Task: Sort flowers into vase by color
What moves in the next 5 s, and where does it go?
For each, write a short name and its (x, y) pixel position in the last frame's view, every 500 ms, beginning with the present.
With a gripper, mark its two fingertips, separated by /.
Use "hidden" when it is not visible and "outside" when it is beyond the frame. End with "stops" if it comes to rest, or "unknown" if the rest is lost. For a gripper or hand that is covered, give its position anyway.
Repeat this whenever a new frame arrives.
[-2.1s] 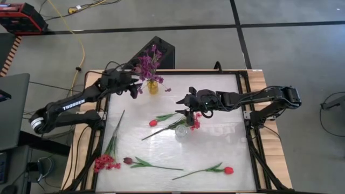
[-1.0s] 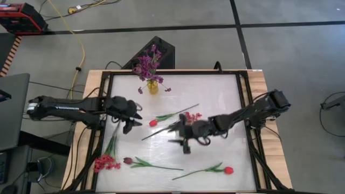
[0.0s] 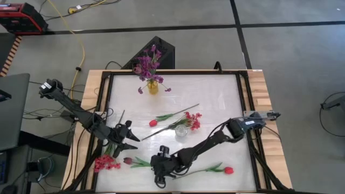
dark purple tulip: (149, 164) (150, 163) (151, 159) (155, 138) (161, 113) (163, 101) (161, 96) (161, 96) (160, 95) (160, 95) (164, 95)
robot's left gripper: (140, 142)/(138, 148) (140, 142)/(138, 148) (142, 137)/(140, 144) (140, 120)/(140, 127) (153, 113)/(153, 120) (169, 109)/(168, 116) (172, 106)/(172, 113) (171, 109)/(171, 109) (165, 108)/(165, 108) (165, 109)/(165, 109) (167, 111)/(167, 111)
robot's right gripper: (152, 169)/(153, 161) (155, 167)/(156, 164) (157, 158)/(157, 158) (169, 144)/(169, 144) (165, 113)/(165, 112) (164, 102)/(164, 102) (163, 101)/(163, 101) (162, 103)/(162, 102) (162, 106)/(162, 104) (162, 109)/(162, 102) (162, 110)/(162, 103)

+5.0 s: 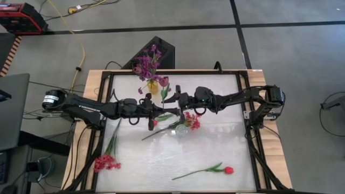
dark purple tulip: (164, 95) (165, 101) (199, 71) (187, 67) (174, 63) (167, 63) (162, 64) (158, 65) (154, 66) (150, 66) (149, 67)
yellow glass vase: (153, 87) (153, 87) (153, 87) (153, 87) (153, 87) (149, 87) (143, 87) stops
purple flower bouquet: (150, 70) (150, 70) (150, 70) (150, 70) (149, 70) (144, 69) (135, 69) stops
robot's left gripper: (167, 111)/(167, 111) (165, 109)/(165, 110) (148, 98)/(151, 102) (144, 91)/(147, 95) (147, 94)/(149, 98) (147, 94)/(149, 98) (147, 95)/(149, 99) (143, 93)/(145, 97) (141, 89)/(144, 93) (140, 88)/(143, 91) (141, 86)/(144, 89)
robot's right gripper: (162, 110)/(162, 103) (163, 105)/(163, 105) (188, 77)/(188, 77) (172, 67)/(172, 67) (162, 67)/(162, 67) (160, 67)/(160, 67) (156, 72)/(156, 72) (155, 72)/(155, 72) (150, 72)/(150, 72) (147, 72)/(147, 72) (147, 73)/(147, 73)

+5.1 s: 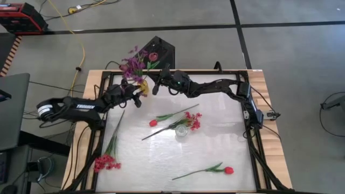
dark purple tulip: (149, 67) (149, 68) (148, 68) (148, 69) (149, 71) (151, 73) (155, 75) stops
yellow glass vase: (143, 87) (144, 88) (145, 89) (146, 90) (148, 92) stops
purple flower bouquet: (135, 70) (134, 71) (136, 71) (138, 72) (141, 73) (142, 73) stops
robot's left gripper: (143, 86)/(145, 90) (143, 87)/(146, 90) (138, 85)/(141, 89) (141, 85)/(143, 88) (141, 85)/(143, 89) (141, 86)/(143, 89) (141, 86)/(143, 89) (142, 87)/(144, 90) (148, 100)/(150, 104) (150, 118)/(151, 123) (158, 127)/(158, 132)
robot's right gripper: (147, 73)/(147, 73) (146, 75)/(146, 75) (146, 75)/(146, 75) (147, 77)/(147, 77) (148, 79)/(148, 79) (149, 79)/(149, 78) (151, 80)/(152, 77) (164, 85)/(167, 78) (178, 103)/(180, 96) (181, 120)/(184, 112) (185, 130)/(189, 122)

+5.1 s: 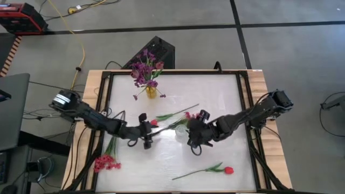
red flower bunch: (177, 124) (177, 123) (175, 119) (175, 119) (177, 108) (182, 105) (188, 114) (189, 113) (193, 115) (202, 108) (202, 107)
robot's left gripper: (159, 127)/(160, 132) (163, 128)/(164, 133) (163, 127)/(164, 132) (160, 127)/(161, 132) (163, 124)/(163, 124) (164, 113)/(164, 113) (164, 126)/(164, 126) (165, 126)/(165, 126) (165, 119)/(165, 121) stops
robot's right gripper: (186, 131)/(190, 123) (190, 133)/(193, 126) (190, 132)/(194, 124) (189, 132)/(193, 124) (189, 132)/(193, 124) (180, 137)/(182, 129) (168, 133)/(171, 123) (166, 123)/(168, 117) (175, 119)/(175, 118) (187, 121)/(187, 120) (189, 121)/(189, 120)

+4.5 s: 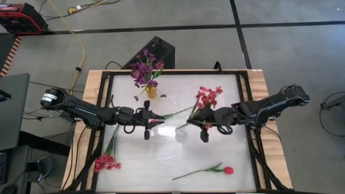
red flower bunch: (202, 108) (202, 107) (203, 105) (202, 106) (197, 109) (197, 115) (198, 113) (200, 114) stops
robot's left gripper: (164, 119)/(165, 122) (164, 119)/(164, 122) (164, 118)/(164, 121) (164, 118)/(164, 121) (164, 118)/(164, 121) (163, 120)/(163, 123) (161, 122)/(161, 125) (159, 122)/(159, 125) (137, 129)/(139, 131) (133, 130)/(132, 132) (120, 131)/(118, 133)
robot's right gripper: (187, 121)/(187, 120) (189, 121)/(189, 120) (190, 119)/(190, 118) (191, 119)/(191, 118) (185, 123)/(186, 121) (191, 134)/(192, 125) (199, 135)/(199, 126) (204, 148)/(202, 138) (210, 158)/(208, 148) stops

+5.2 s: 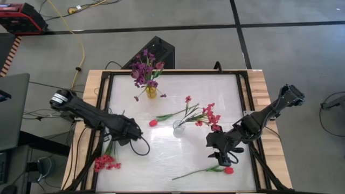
red flower bunch: (110, 149) (110, 149) (110, 149) (109, 148) (124, 154) (148, 166) (161, 161) (167, 143) (172, 124) (173, 117) (179, 117)
robot's left gripper: (120, 132)/(117, 133) (118, 130)/(115, 131) (118, 129)/(111, 131) (115, 129)/(109, 130) (118, 131)/(115, 132) (139, 141)/(139, 141) (159, 152)/(159, 152) (173, 138)/(173, 138) (177, 125)/(177, 125) (177, 122)/(177, 122) (179, 125)/(179, 125)
robot's right gripper: (209, 157)/(207, 147) (206, 153)/(205, 142) (205, 152)/(204, 142) (205, 152)/(204, 141) (204, 150)/(203, 140) (201, 151)/(201, 141) (204, 159)/(202, 148) (205, 160)/(203, 149) stops

